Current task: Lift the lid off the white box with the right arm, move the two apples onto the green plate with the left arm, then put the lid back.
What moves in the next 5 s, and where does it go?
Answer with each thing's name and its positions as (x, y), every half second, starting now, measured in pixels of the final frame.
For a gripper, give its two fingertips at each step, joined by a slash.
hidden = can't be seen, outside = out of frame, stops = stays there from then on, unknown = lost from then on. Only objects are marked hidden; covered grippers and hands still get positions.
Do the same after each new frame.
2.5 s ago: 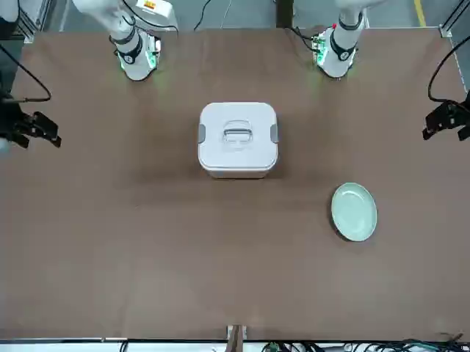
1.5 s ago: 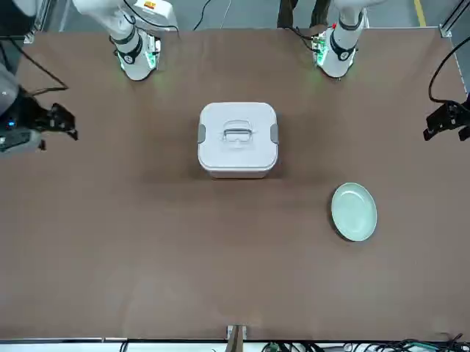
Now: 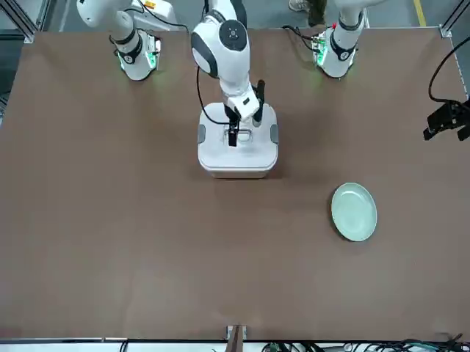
white lid with handle and grey clips: (238, 136) (238, 136) (238, 136) (238, 136) (238, 136) (238, 136) (237, 136) (225, 147) (193, 165) (177, 163) (171, 156)
left gripper: (233, 145)/(238, 122) (232, 148)/(237, 123) (231, 151)/(237, 125) (230, 153)/(236, 126) (231, 143)/(234, 133) (232, 137)/(234, 132) (231, 133)/(232, 128) (217, 137)/(219, 132) (186, 155)/(189, 151) (172, 158)/(174, 153) (166, 153)/(168, 149)
right gripper: (425, 139)/(460, 140) (426, 139)/(460, 140) (426, 139)/(461, 140) (427, 139)/(461, 140) (427, 139)/(460, 140) (427, 139)/(460, 140) (427, 139)/(460, 140) (427, 139)/(460, 140) (427, 139)/(460, 140) (427, 139)/(460, 140) (407, 137)/(440, 139)

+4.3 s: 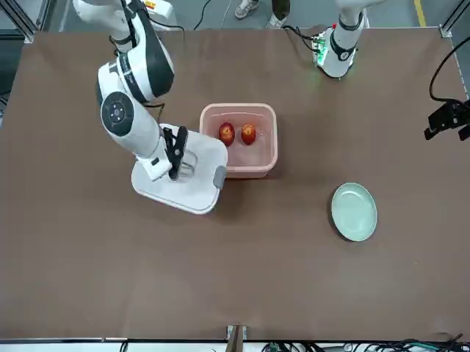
white lid with handle and grey clips: (180, 169) (173, 155) (168, 156) (162, 157) (157, 158) (153, 159) (151, 159) (149, 159) (146, 159) (144, 159) (142, 159)
left gripper: (175, 161)/(177, 157) (169, 153)/(170, 148) (163, 154)/(164, 150) (156, 156)/(157, 152) (150, 158)/(151, 154) (146, 160)/(146, 155) (142, 161)/(143, 156) (140, 160)/(141, 156) (137, 160)/(138, 156) (135, 160)/(136, 156) (133, 161)/(134, 156)
right gripper: (427, 139)/(460, 140) (427, 139)/(460, 140) (377, 134)/(409, 137) (328, 129)/(357, 133) (283, 125)/(310, 131) (257, 125)/(283, 132) (234, 127)/(259, 132) (222, 131)/(245, 133) (218, 133)/(241, 135) (217, 133)/(238, 134) (218, 133)/(236, 135)

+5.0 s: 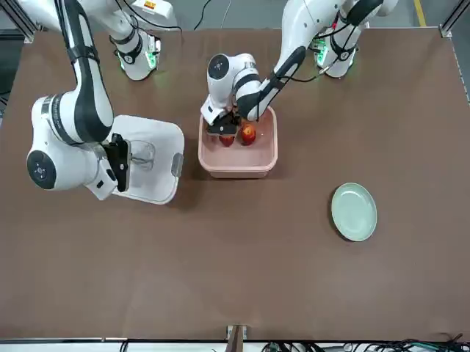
larger red apple: (227, 134) (227, 135) (226, 136) (229, 133) (231, 131) hidden hidden (367, 215) (364, 216) stops
right gripper: (218, 133)/(236, 135) (218, 134)/(236, 136) (218, 135)/(235, 136) (221, 132)/(238, 134) (230, 132)/(248, 134) (271, 147)/(289, 150) (321, 183)/(337, 188) (360, 212)/(376, 218) (356, 211)/(374, 218) (348, 202)/(371, 209) (314, 177)/(343, 182)

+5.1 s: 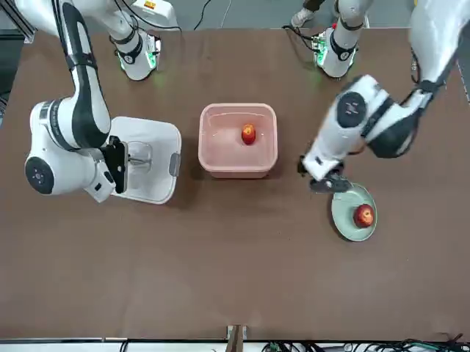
white lid with handle and grey clips: (139, 160) (140, 160) (140, 163) (140, 164) (139, 165) (138, 166) (137, 168) (140, 168) (147, 165) (155, 161) (174, 149)
left gripper: (129, 161)/(130, 157) (130, 161)/(131, 157) (131, 164)/(131, 160) (130, 165)/(131, 161) (129, 166)/(130, 162) (128, 168)/(129, 163) (128, 169)/(128, 165) (131, 169)/(131, 164) (140, 166)/(140, 161) (149, 162)/(149, 158) (168, 150)/(168, 146)
right gripper: (301, 172)/(330, 175) (257, 141)/(287, 142) (241, 136)/(268, 137) (237, 134)/(262, 135) (239, 134)/(260, 135) (242, 133)/(259, 135) (242, 131)/(260, 132) (243, 128)/(261, 130) (277, 151)/(294, 153) (319, 180)/(337, 184) (336, 194)/(353, 199)

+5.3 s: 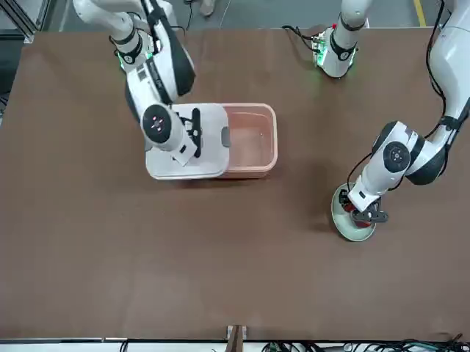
white lid with handle and grey clips: (187, 142) (209, 133) (219, 131) (226, 131) (227, 131) (225, 132) (228, 132) (233, 132) (236, 133) stops
left gripper: (181, 142)/(181, 138) (202, 137)/(202, 132) (211, 134)/(211, 129) (217, 133)/(218, 128) (220, 133)/(220, 128) (220, 134)/(220, 129) (223, 134)/(223, 129) (228, 134)/(228, 129) (231, 135)/(231, 130) stops
right gripper: (342, 200)/(358, 205) (335, 202)/(352, 208) (342, 204)/(366, 211) (361, 201)/(389, 208) (378, 187)/(408, 193) (392, 168)/(425, 172) (401, 153)/(435, 156) (406, 140)/(443, 142) (392, 150)/(426, 150) stops

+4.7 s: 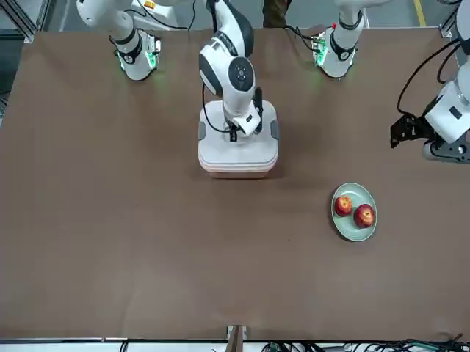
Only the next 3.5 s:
left gripper: (234, 134)/(234, 129) (234, 136)/(234, 129) (235, 144)/(236, 128) (232, 153)/(236, 125) (205, 164)/(215, 136) (172, 157)/(158, 148) (124, 195)/(99, 192) (83, 167)/(54, 176)
right gripper: (392, 147)/(425, 147) (394, 147)/(427, 147) (397, 151)/(430, 150) (397, 151)/(431, 150) (404, 150)/(439, 153) (405, 150)/(441, 151) (403, 151)/(438, 153) (401, 152)/(436, 153)

